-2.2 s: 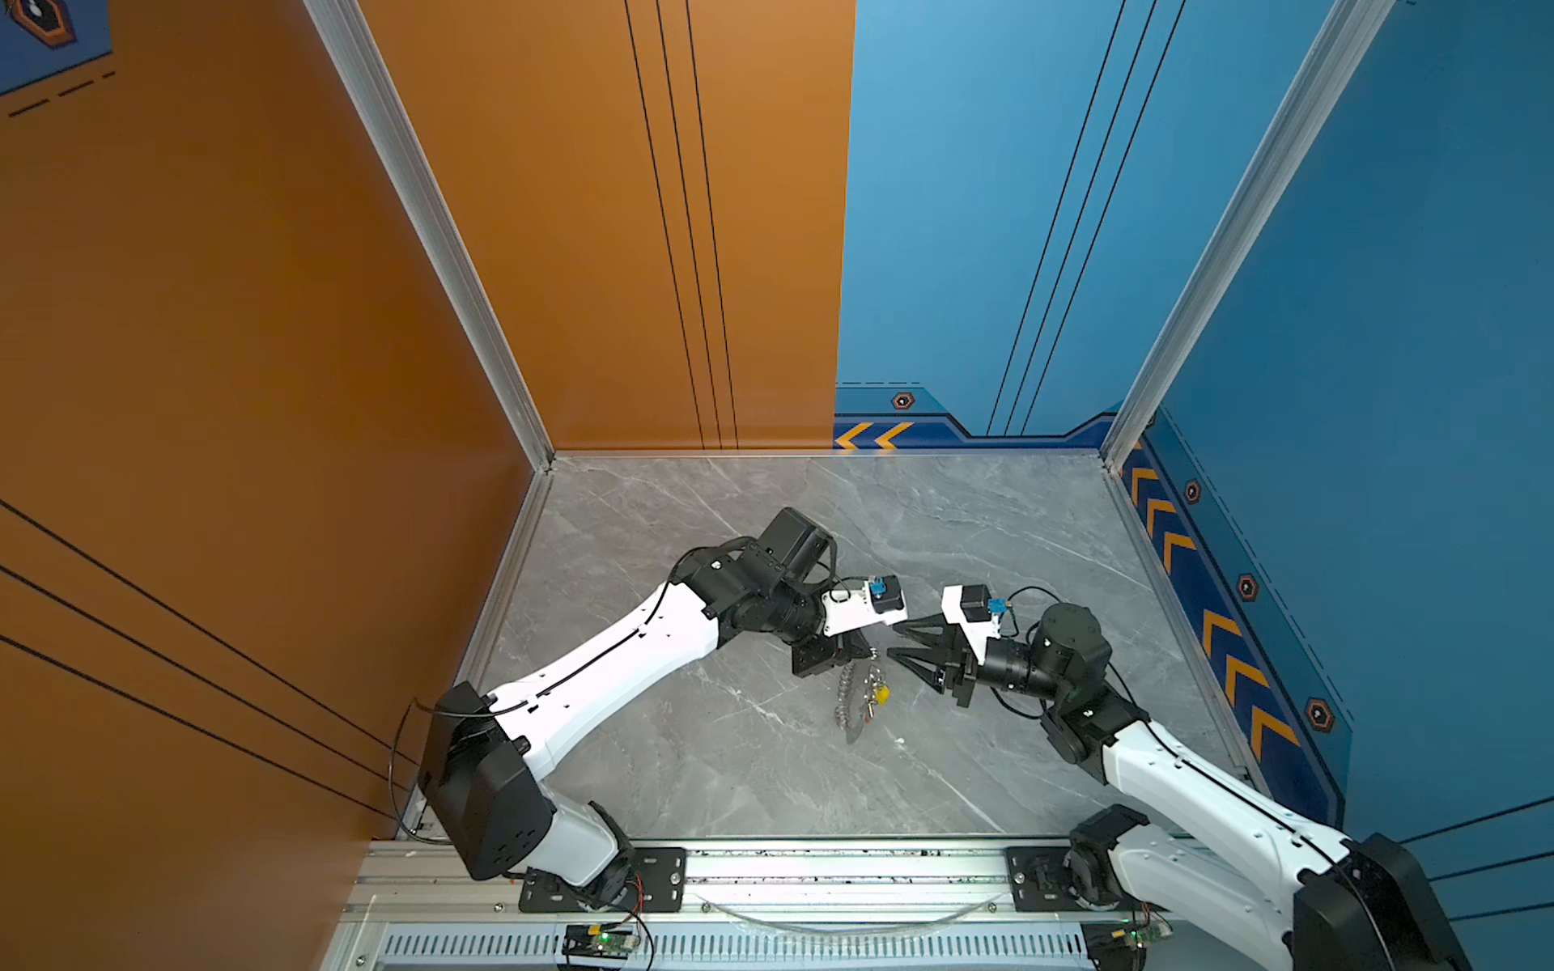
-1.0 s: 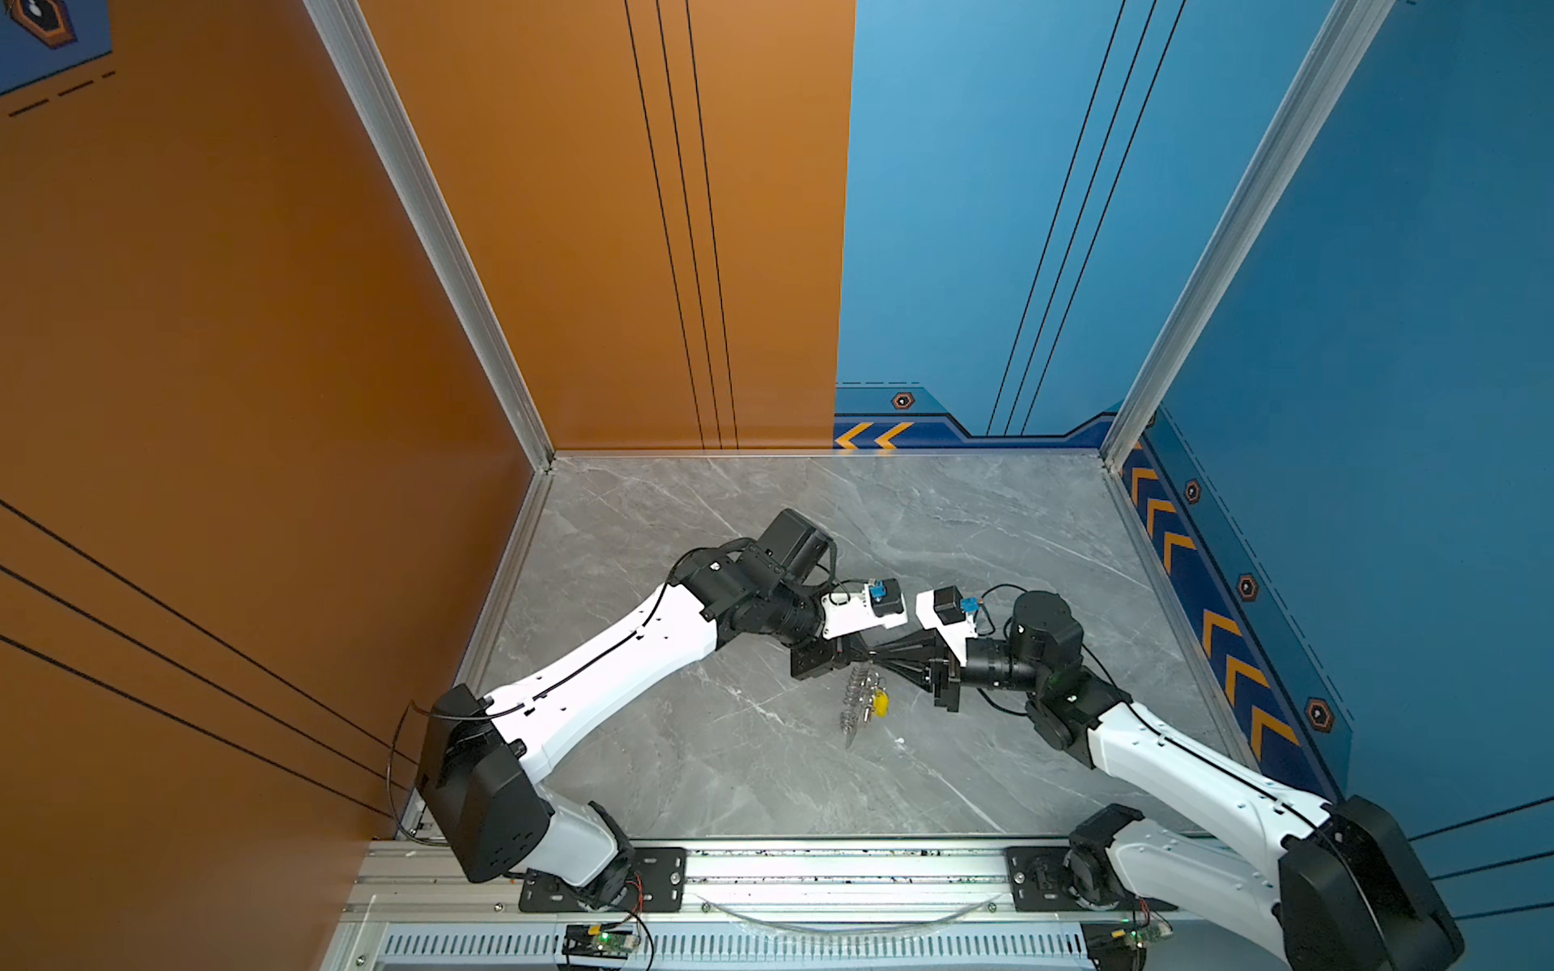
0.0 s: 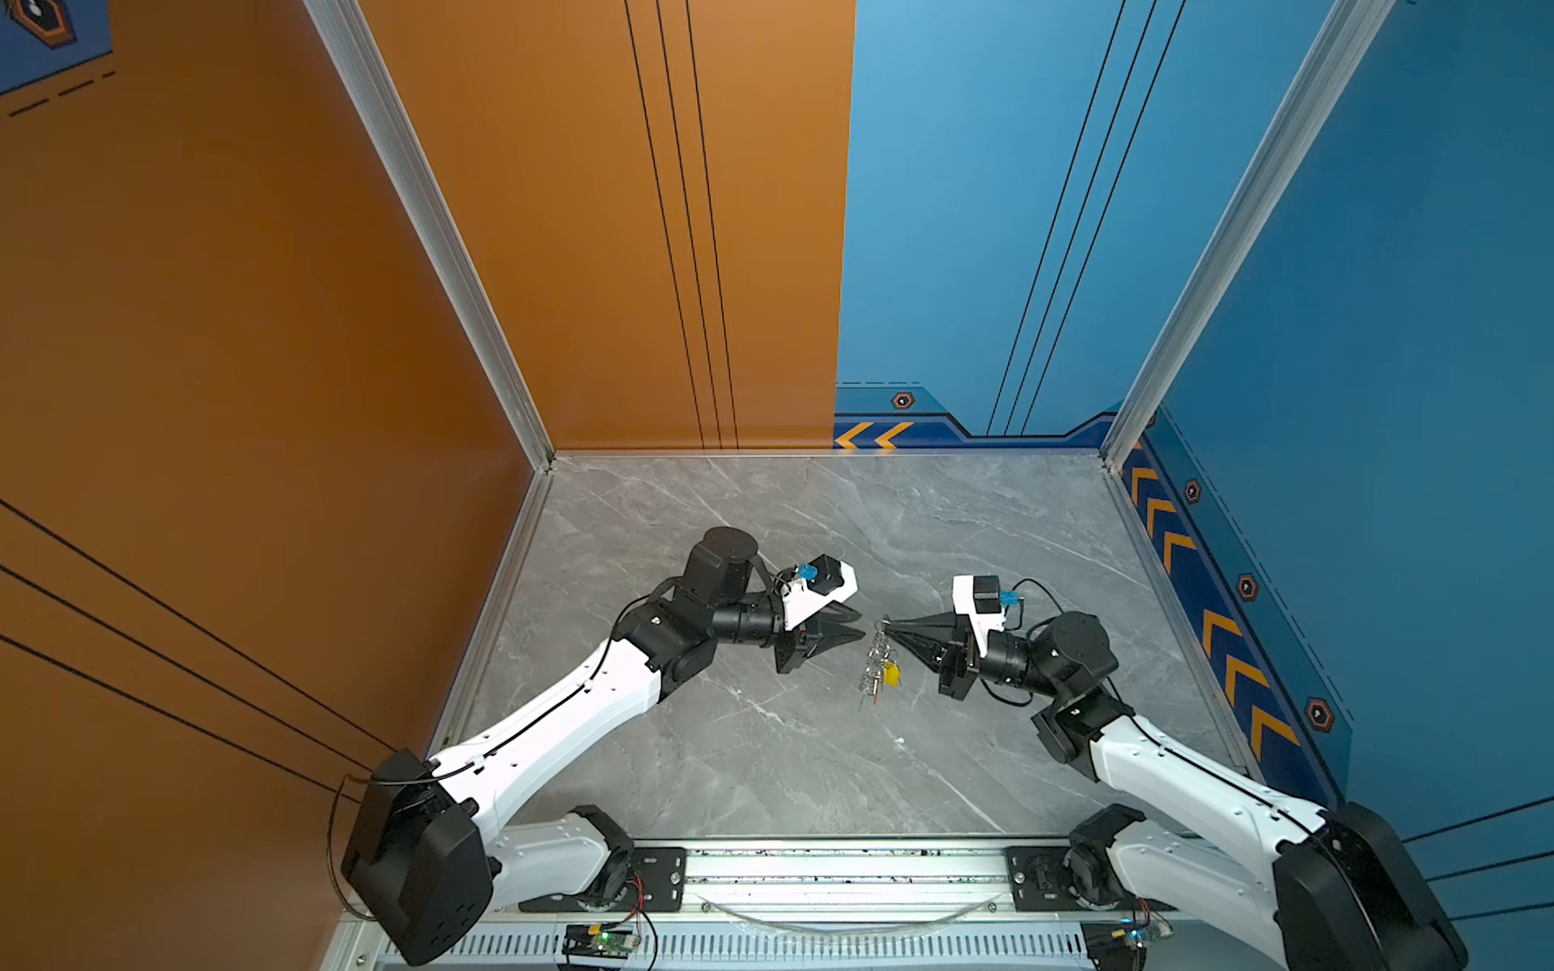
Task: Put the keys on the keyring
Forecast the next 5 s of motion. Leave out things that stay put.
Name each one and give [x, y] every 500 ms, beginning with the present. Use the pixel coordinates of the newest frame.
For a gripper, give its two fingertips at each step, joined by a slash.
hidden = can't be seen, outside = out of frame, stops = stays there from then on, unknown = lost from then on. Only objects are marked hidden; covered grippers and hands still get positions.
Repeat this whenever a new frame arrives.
metal keyring plate with rings: [874, 665] [874, 663] [872, 672] [870, 681] [875, 691] [866, 700] [855, 702] [852, 699] [860, 690] stops
robot's left gripper: [859, 619]/[862, 634] [869, 625]/[870, 636] [871, 628]/[871, 630] [872, 634]/[872, 635] [871, 659]/[871, 660] [865, 669]/[865, 669] [866, 667]/[866, 667] [865, 652]/[866, 656] [852, 626]/[859, 653] [863, 636]/[865, 654] [866, 635]/[867, 644]
robot's right gripper: [887, 627]/[887, 626] [884, 625]/[885, 624] [876, 628]/[877, 627] [875, 637]/[877, 629] [886, 660]/[888, 642] [876, 670]/[876, 657] [873, 670]/[873, 662] [872, 658]/[872, 657] [877, 650]/[878, 649] [880, 644]/[880, 642] [876, 637]/[876, 636]

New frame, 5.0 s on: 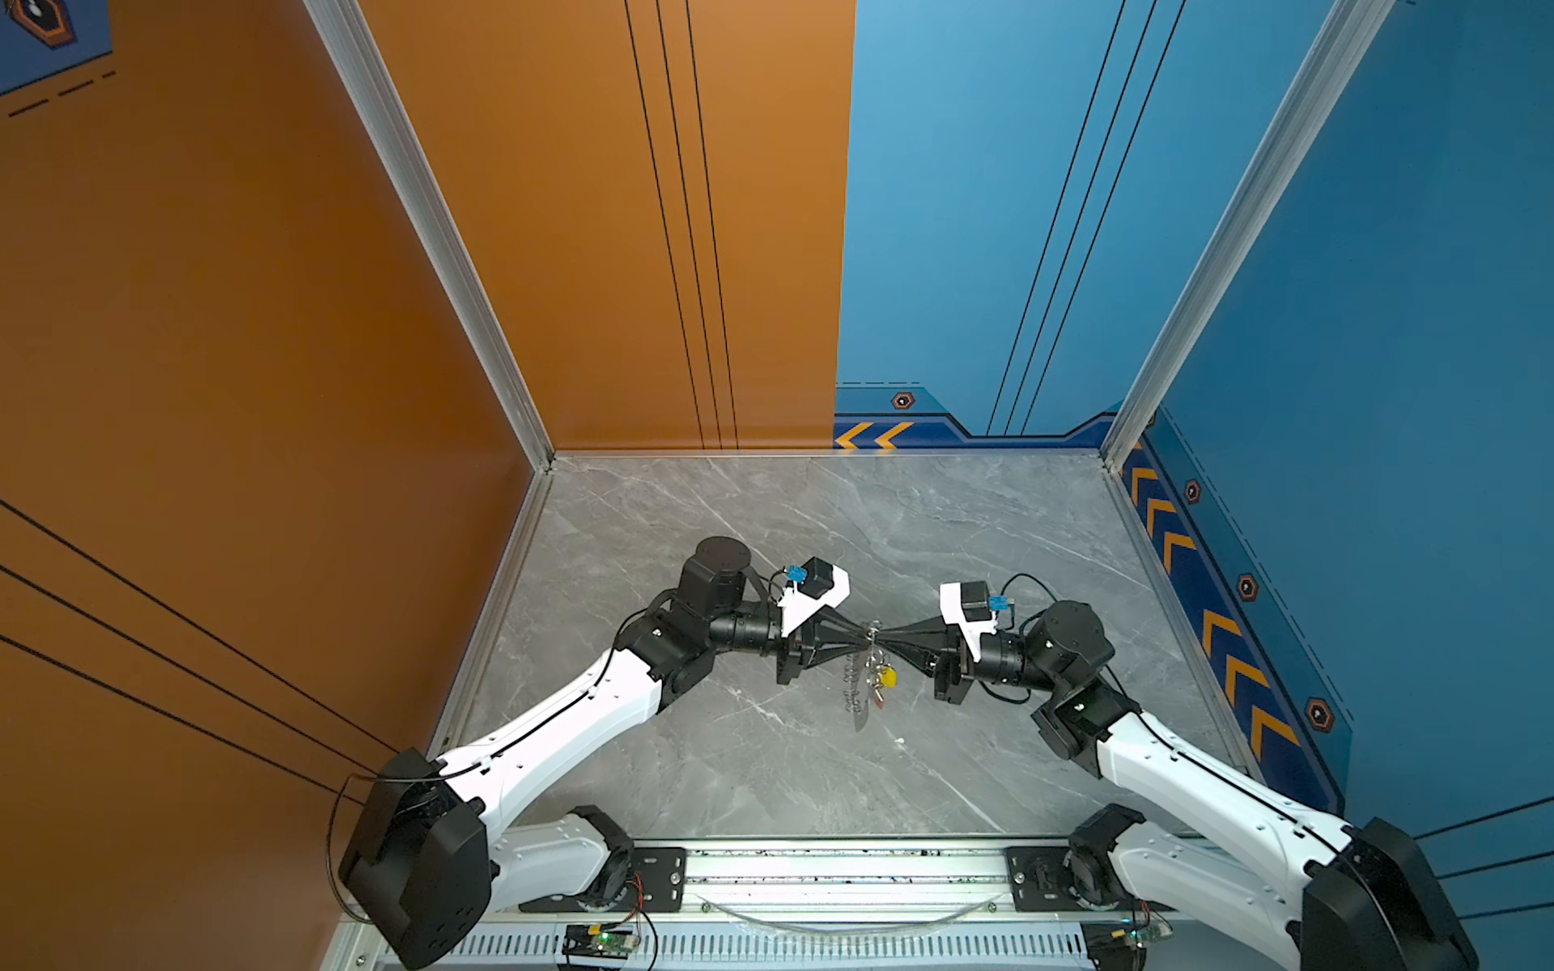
metal keyring plate with rings: [864, 680] [862, 680] [860, 680] [857, 675] [851, 673] [847, 682] stops
key with yellow tag: [889, 680] [886, 682] [886, 679] [882, 674] [874, 670] [867, 670] [862, 669] stops
robot's left gripper: [866, 635]/[867, 644] [866, 634]/[867, 638] [866, 636]/[866, 636] [861, 632]/[861, 632] [855, 641]/[855, 642] [834, 643]/[834, 643] stops
robot's right gripper: [876, 637]/[876, 636] [874, 638]/[874, 637] [874, 635]/[874, 634] [881, 641]/[885, 618] [928, 598]/[957, 581] [968, 632]/[996, 636] [966, 627]/[987, 630] [956, 620]/[977, 620] [948, 616]/[965, 615] [943, 621]/[949, 620] [941, 622]/[964, 619]

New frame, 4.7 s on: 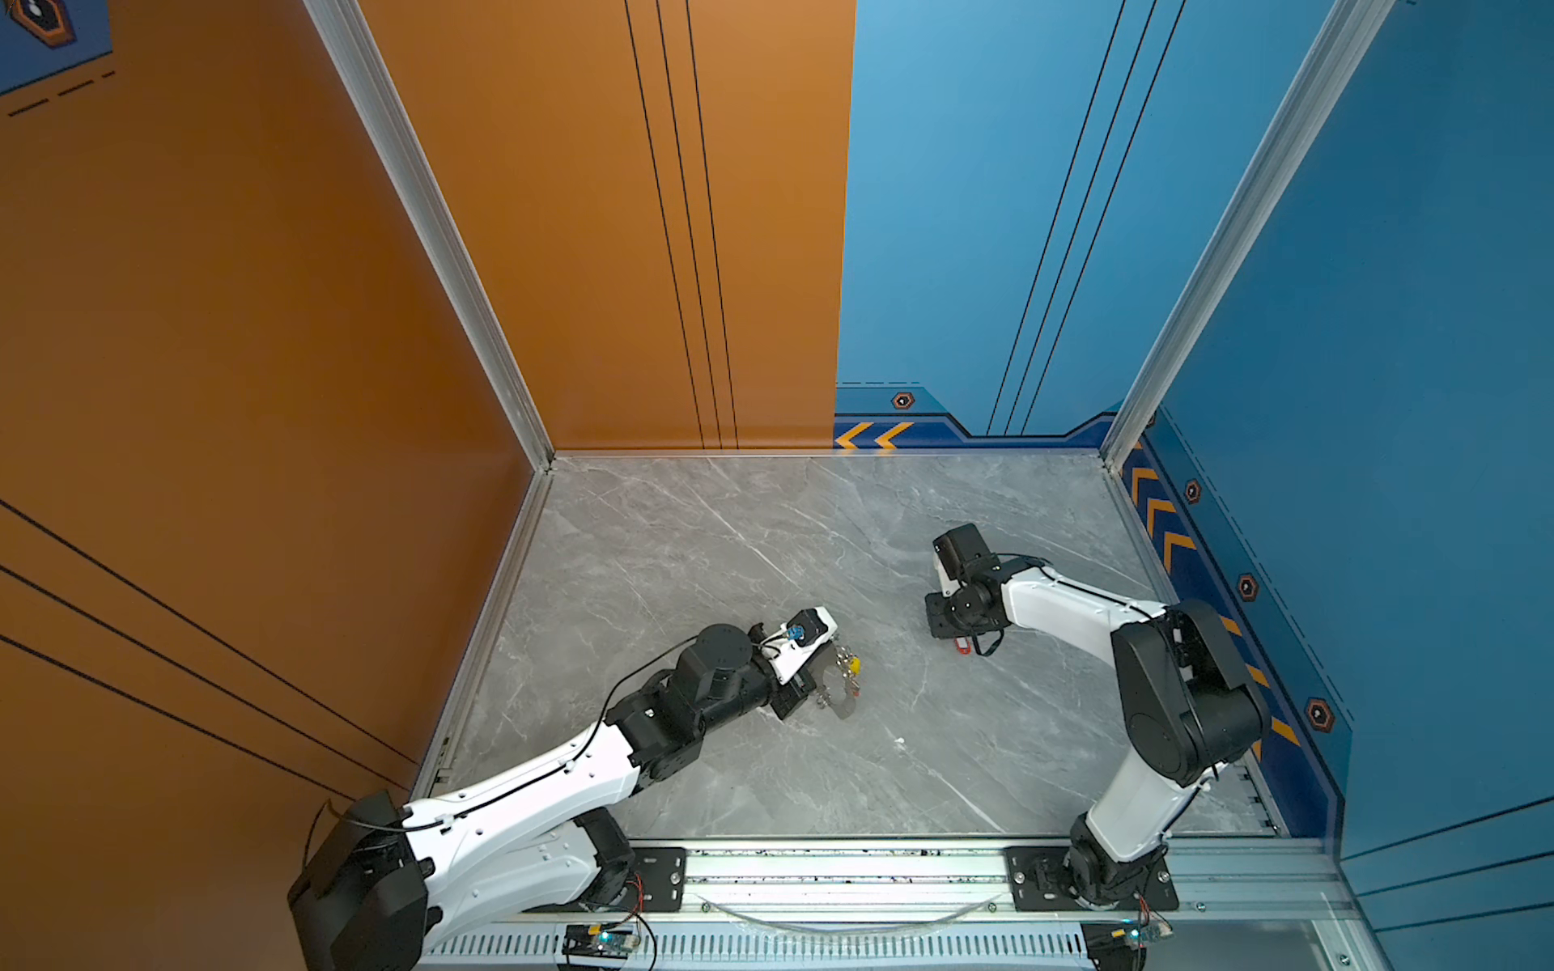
key with red tag: [962, 641] [962, 641] [962, 641] [963, 645] [964, 648] [962, 649] [953, 651] [937, 650] stops
robot's right gripper: [939, 623]/[952, 622] [942, 623]/[966, 619] [948, 628]/[966, 624] [949, 619]/[959, 617] [951, 614]/[964, 612] [968, 633]/[984, 631] [959, 636]/[966, 635] [935, 629]/[938, 629] [930, 625]/[948, 621] [925, 634]/[937, 631] [920, 634]/[928, 631]

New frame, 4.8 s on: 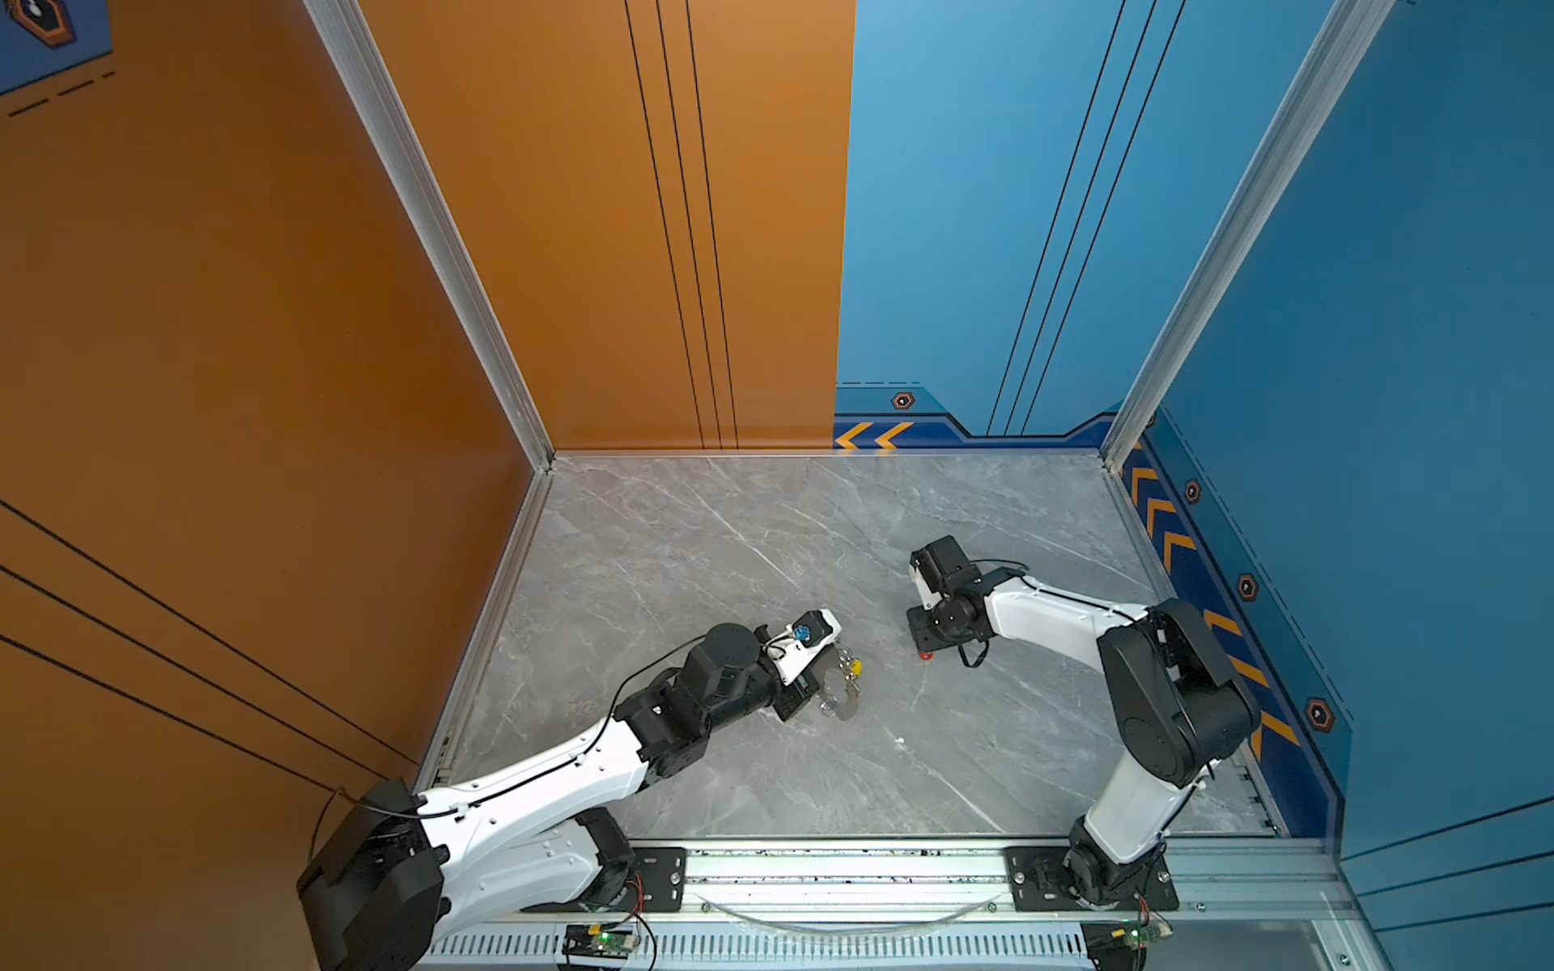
key with yellow tag: [857, 668] [857, 668] [857, 668] [859, 680] [862, 696] [864, 711] [850, 679] stops
key with red tag: [925, 651] [925, 651] [925, 648] [911, 657] [892, 671] [874, 685] [931, 676] [942, 700] stops
robot's left gripper: [831, 646]/[831, 646] [831, 646]/[831, 646] [831, 646]/[831, 646] [831, 647]/[831, 647] [853, 670]/[853, 670] [850, 672]/[850, 672] [830, 645]/[830, 645] stops
robot's right gripper: [923, 634]/[931, 632] [918, 627]/[927, 624] [918, 625]/[919, 624] [924, 594]/[925, 593] [883, 632]/[884, 631] [871, 660]/[871, 659] [923, 623]/[924, 622] [939, 677]/[940, 677] stops

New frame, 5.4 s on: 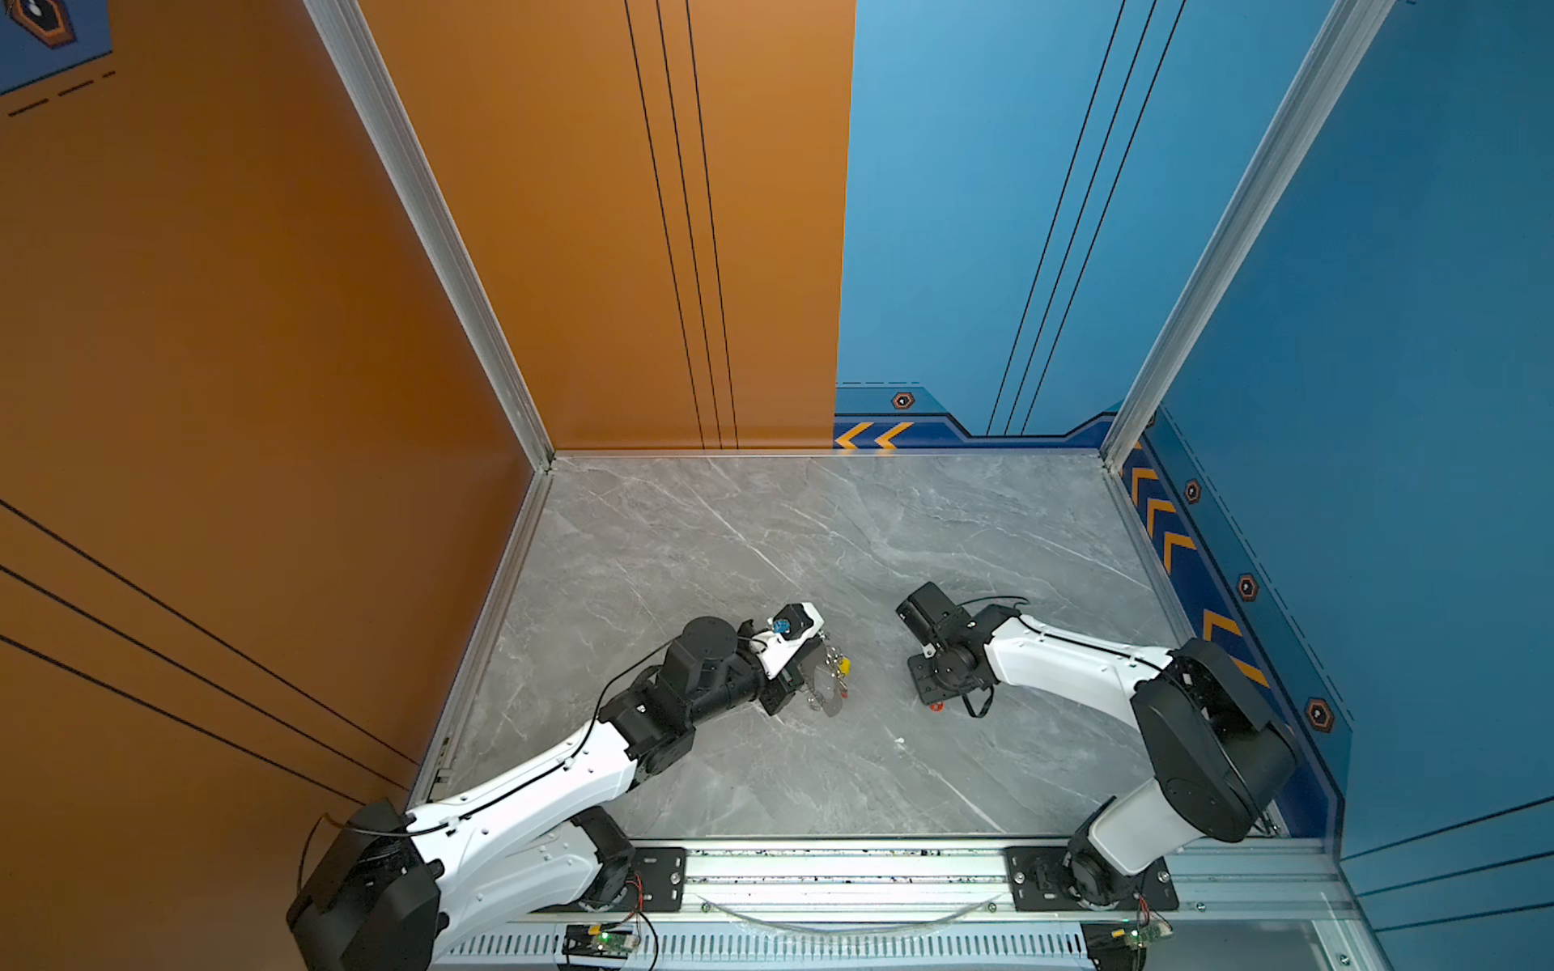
metal keyring plate with rings: [825, 677] [825, 680] [835, 697] [840, 716] [847, 731] [843, 719] [839, 709] [834, 699] [830, 689] stops
key with yellow tag: [845, 665] [845, 665] [862, 689] [860, 726] [867, 745] [857, 745] hidden hidden hidden hidden hidden
key with red tag: [935, 699] hidden [891, 643] [879, 697] [869, 711] [867, 704] [864, 702] [860, 699] [857, 697] [860, 707] [862, 714]
robot's left gripper: [819, 641]/[819, 641] [819, 642]/[820, 642] [837, 664]/[837, 664] [849, 690]/[849, 690] [849, 706]/[849, 706] [850, 711]/[850, 711] [841, 701]/[841, 702] stops
robot's right gripper: [936, 681]/[939, 681] [931, 658]/[932, 658] [900, 650]/[901, 649] [884, 681]/[885, 680] [872, 706]/[873, 704] [874, 701]/[874, 700] [871, 710]/[871, 709] [869, 698]/[869, 697] [869, 700]/[869, 699] [872, 723]/[872, 722] [883, 698]/[884, 697]

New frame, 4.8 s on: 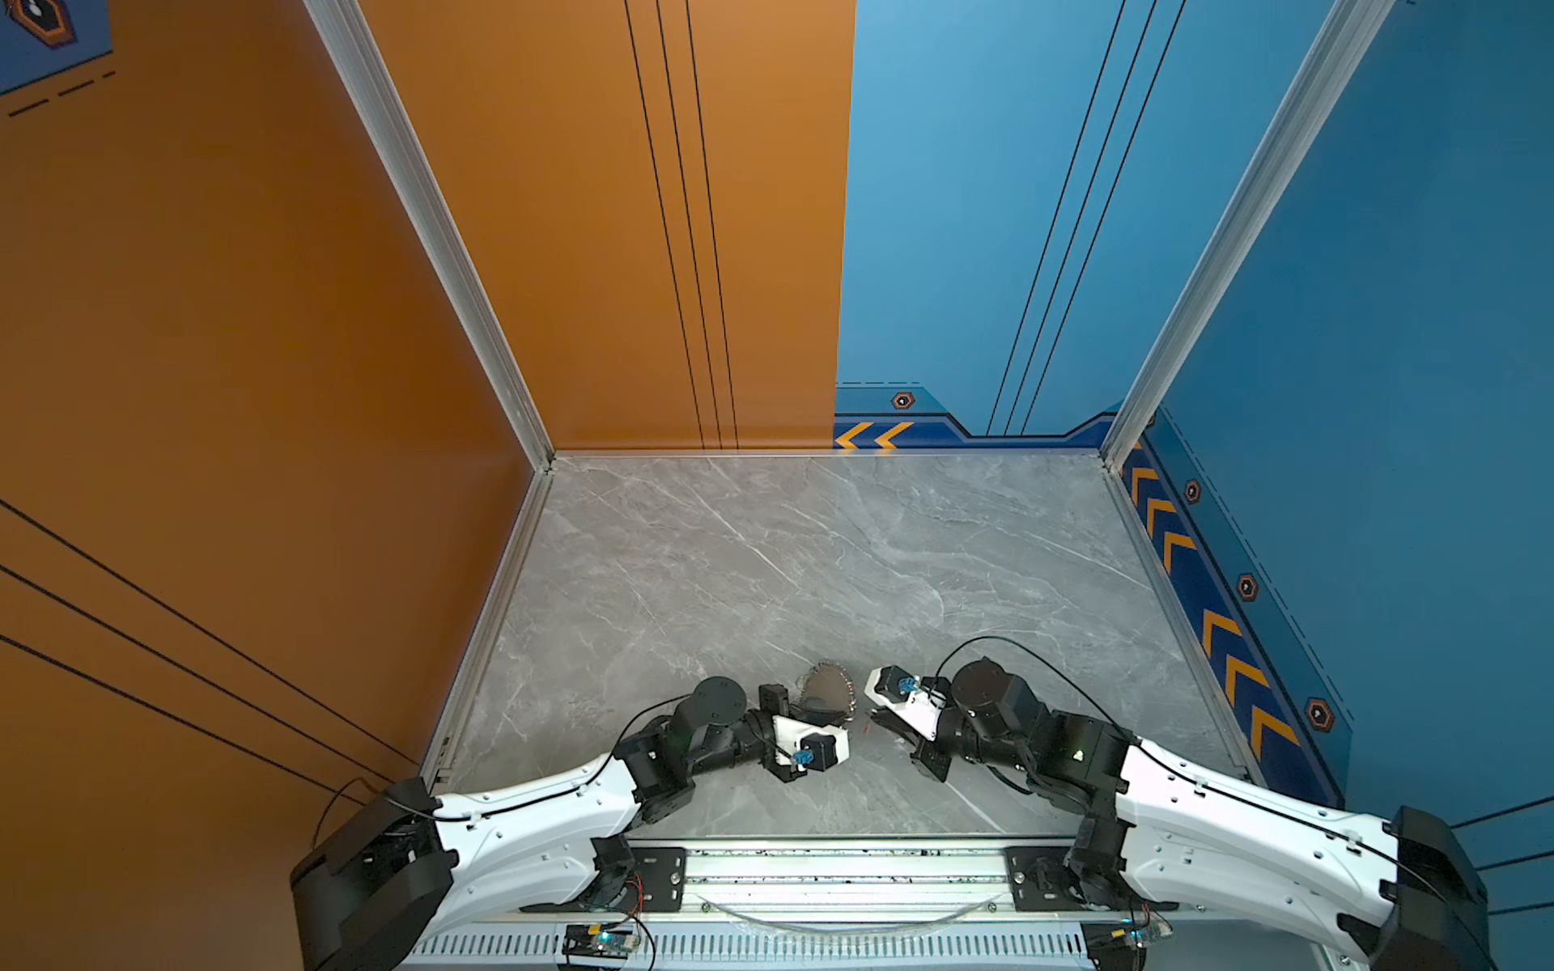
metal keyring plate with rings: [828, 694] [816, 670] stops
key with red tag: [862, 714] hidden hidden hidden [912, 706] [911, 696] [910, 692] [909, 693] stops
robot's left gripper: [844, 715]/[844, 715] [829, 676]/[830, 676] stops
robot's right gripper: [875, 717]/[875, 716] [904, 696]/[905, 696] [957, 749]/[958, 749] [944, 731]/[945, 730] [924, 686]/[925, 686] [912, 676]/[925, 670] [919, 664]/[932, 659] [918, 680]/[929, 678] [915, 676]/[920, 675] [915, 666]/[916, 666] [921, 696]/[923, 696]

